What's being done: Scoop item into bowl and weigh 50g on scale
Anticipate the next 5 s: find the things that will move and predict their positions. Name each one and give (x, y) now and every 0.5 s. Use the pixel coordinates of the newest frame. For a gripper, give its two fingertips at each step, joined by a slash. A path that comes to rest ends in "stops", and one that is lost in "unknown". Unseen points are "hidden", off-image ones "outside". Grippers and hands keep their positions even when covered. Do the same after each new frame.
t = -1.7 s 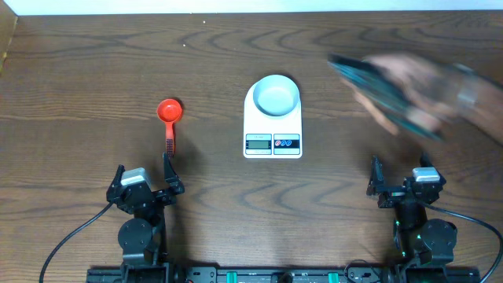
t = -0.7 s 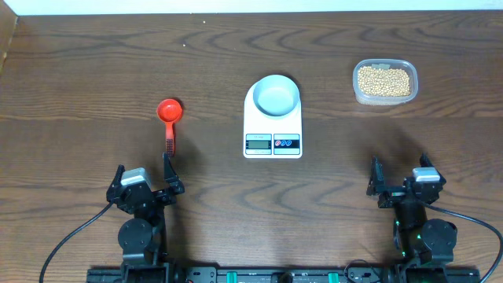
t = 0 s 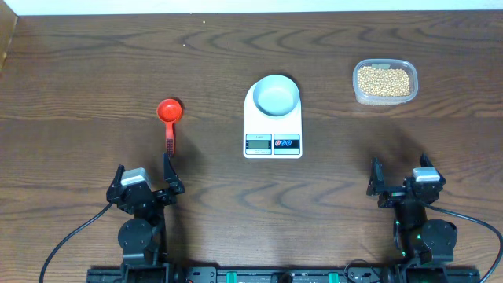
robot's left gripper: (124, 166)/(164, 156) (124, 166)/(164, 156) (124, 166)/(164, 156) (124, 166)/(164, 156) (124, 166)/(164, 156) (124, 166)/(164, 156) (124, 166)/(164, 156) (124, 166)/(164, 156) (134, 163)/(175, 157) (130, 132)/(172, 127) (135, 102)/(178, 98)

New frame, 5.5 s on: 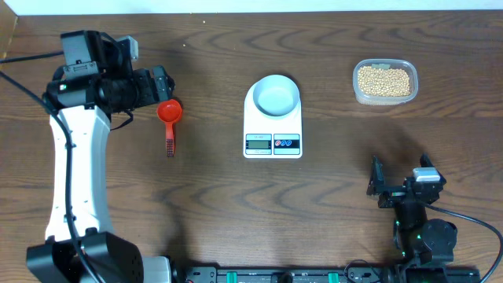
red measuring scoop: (170, 122) (170, 122) (170, 122) (172, 122) (171, 115) (168, 98) (166, 81) (189, 61) (212, 47) (234, 40) (246, 50)
robot's left gripper: (137, 92)/(172, 83) (141, 92)/(161, 87) (155, 111)/(165, 108) (160, 111)/(164, 110) (161, 113)/(164, 112) (163, 115)/(164, 115) (155, 74)/(156, 73) (174, 57)/(174, 55) (209, 53)/(209, 51) (230, 44)/(230, 42) (244, 64)/(244, 63)
robot's right gripper: (375, 158)/(419, 156) (375, 158)/(419, 156) (375, 158)/(419, 156) (375, 158)/(419, 156) (375, 158)/(419, 156) (375, 158)/(419, 156) (375, 158)/(419, 156) (373, 156)/(417, 152) (353, 152)/(388, 134) (329, 84)/(352, 62) (284, 78)/(299, 60)

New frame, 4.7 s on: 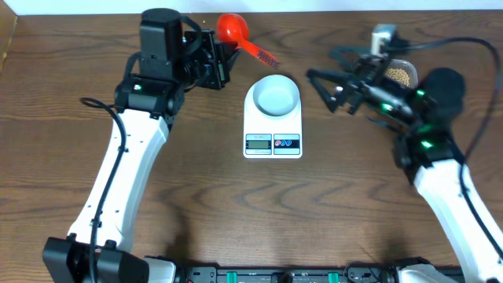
red measuring scoop: (243, 38) (248, 59) (245, 79) (246, 90) (246, 90) (248, 89) (257, 89) (272, 89) (287, 89) (314, 83) (349, 73)
robot's left gripper: (240, 47)/(240, 46) (240, 72)/(240, 70) (235, 89)/(235, 87) (233, 100)/(233, 99) (233, 100)/(233, 99) (233, 100)/(233, 99) (232, 114)/(235, 85) (237, 92)/(245, 64) (216, 78)/(233, 61) (225, 76)/(248, 71) (222, 93)/(249, 90)
robot's right gripper: (302, 73)/(320, 51) (285, 76)/(293, 68) (266, 89)/(272, 86) (250, 99)/(256, 98) (253, 103)/(256, 103) (255, 101)/(255, 101) (256, 100)/(256, 100) (280, 94)/(280, 94) (297, 92)/(297, 92) (302, 84)/(302, 84) (354, 78)/(354, 78)

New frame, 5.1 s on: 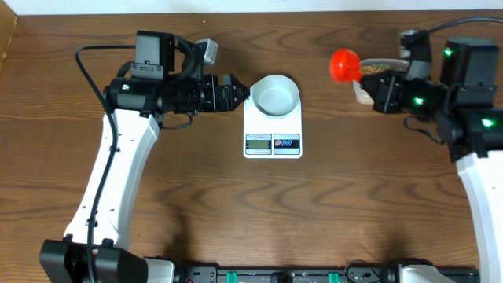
red measuring scoop: (356, 72) (365, 88) (365, 90) (365, 90) (366, 90) (369, 89) (375, 85) (377, 83) stops
robot's left gripper: (220, 95)/(249, 93) (229, 101)/(260, 104) (227, 101)/(259, 104) (227, 102)/(259, 104) (256, 130)/(261, 131) (269, 133)/(270, 133) (273, 143)/(274, 143) (276, 136)/(277, 136) stops
robot's right gripper: (364, 82)/(364, 82) (370, 95)/(370, 95) (369, 98)/(369, 98) (369, 98)/(369, 98) (369, 98)/(369, 98) (371, 97)/(371, 97) (377, 92)/(377, 92) stops

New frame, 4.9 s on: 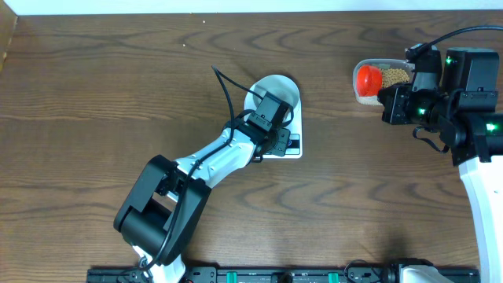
robot's left gripper: (276, 138)/(277, 139) (276, 140)/(278, 140) (278, 141)/(279, 141) (278, 142)/(279, 142) (278, 141)/(279, 141) (274, 134)/(276, 135) (273, 135)/(274, 135) (271, 137)/(273, 137) (254, 142)/(255, 142) (246, 144)/(247, 144) (244, 148)/(245, 148)

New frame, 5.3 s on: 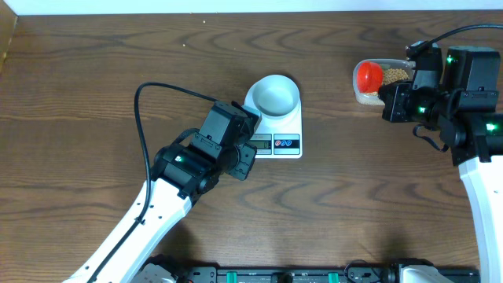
robot's left gripper: (244, 148)/(245, 148) (243, 149)/(245, 149) (237, 147)/(250, 154) (228, 145)/(258, 160) stops

